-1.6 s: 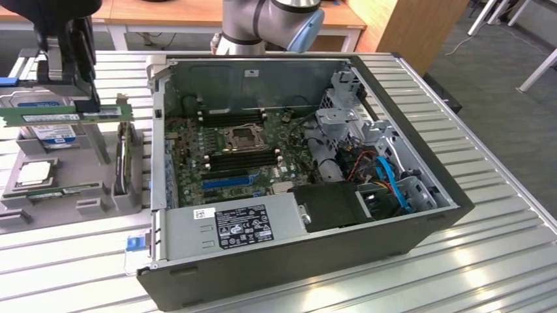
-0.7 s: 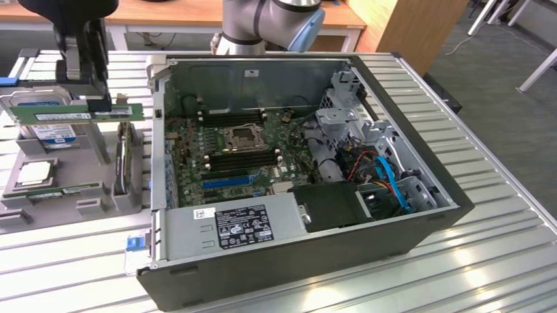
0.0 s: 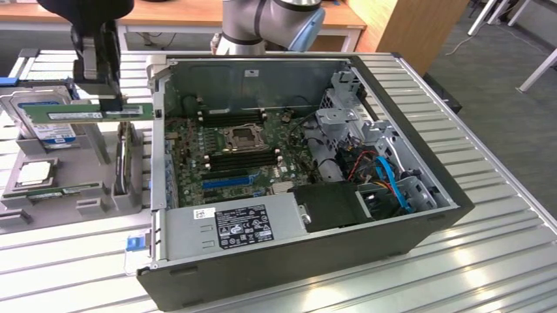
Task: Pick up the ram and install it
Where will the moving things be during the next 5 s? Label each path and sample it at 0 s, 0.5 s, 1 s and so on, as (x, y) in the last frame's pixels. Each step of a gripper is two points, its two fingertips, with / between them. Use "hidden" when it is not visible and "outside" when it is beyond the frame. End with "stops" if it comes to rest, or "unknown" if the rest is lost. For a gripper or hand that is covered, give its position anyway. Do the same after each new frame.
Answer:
green RAM stick: (90, 113) (97, 112) (106, 112) (116, 111) (123, 110) (133, 110) (142, 110) (150, 109) (158, 109) (165, 109) (172, 109)
gripper: (114, 107)/(114, 107) (121, 106)/(121, 107) (129, 106)/(129, 107) (138, 105)/(138, 106) (147, 105)/(147, 106) (156, 104)/(156, 105) (164, 104)/(164, 105) (170, 104)/(170, 105) (178, 103)/(178, 104) (188, 103)/(188, 104) (194, 103)/(194, 104)

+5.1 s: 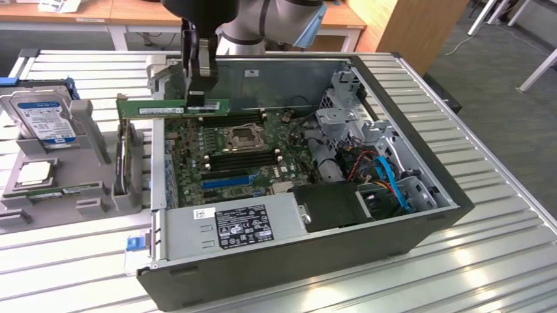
green RAM stick: (173, 109) (175, 109) (178, 109) (182, 109) (185, 109) (189, 109) (196, 109) (204, 108) (213, 108) (222, 108) (229, 108)
gripper: (194, 103)/(194, 104) (194, 103)/(194, 104) (197, 103)/(197, 104) (201, 103)/(201, 104) (201, 103)/(202, 104) (206, 103)/(206, 103) (213, 102)/(213, 103) (223, 102)/(223, 103) (232, 101)/(232, 102) (240, 101)/(240, 102) (246, 101)/(246, 101)

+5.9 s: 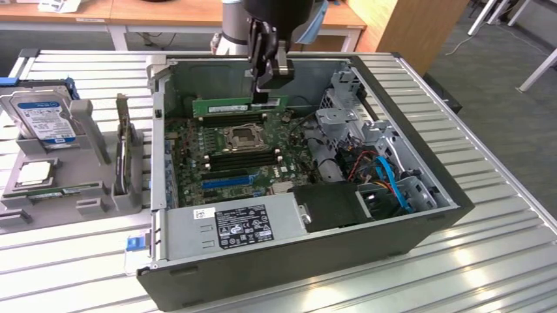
green RAM stick: (240, 107) (243, 107) (246, 107) (249, 106) (248, 103) (247, 100) (246, 96) (245, 93) stops
gripper: (257, 100)/(257, 101) (263, 100)/(263, 101) (265, 100)/(265, 101) (265, 99)/(265, 100) (264, 97)/(264, 98) (262, 93)/(263, 94) (261, 90)/(261, 90) (260, 86)/(260, 87) stops

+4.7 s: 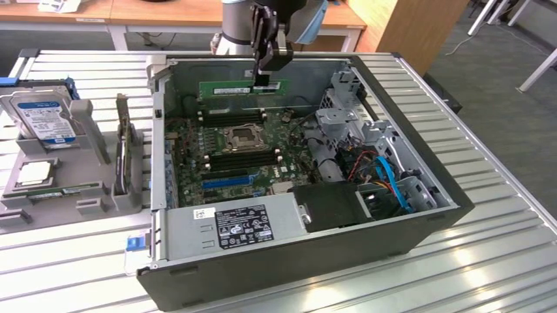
green RAM stick: (244, 90) (244, 90) (245, 90) (247, 90) (249, 90) (252, 89) (255, 89) stops
gripper: (258, 83)/(259, 84) (258, 83)/(259, 84) (259, 83)/(259, 84) (261, 83)/(262, 84) (264, 83)/(264, 84) (267, 83)/(268, 84) (270, 83)/(270, 84) stops

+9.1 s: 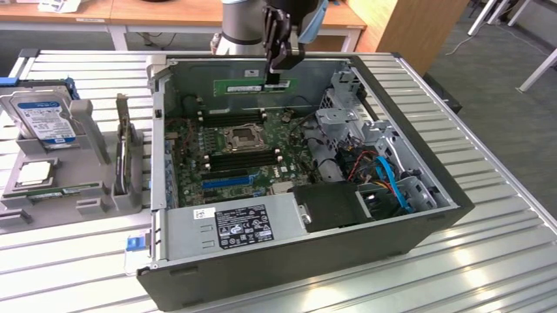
green RAM stick: (256, 88) (256, 89) (255, 90) (255, 91) (254, 93) (254, 95) (253, 98) stops
gripper: (269, 82)/(270, 83) (269, 83)/(269, 84) (269, 84)/(269, 85) (269, 85)/(269, 86) (268, 89)/(268, 89) (268, 89)/(268, 90) (268, 92)/(268, 92) stops

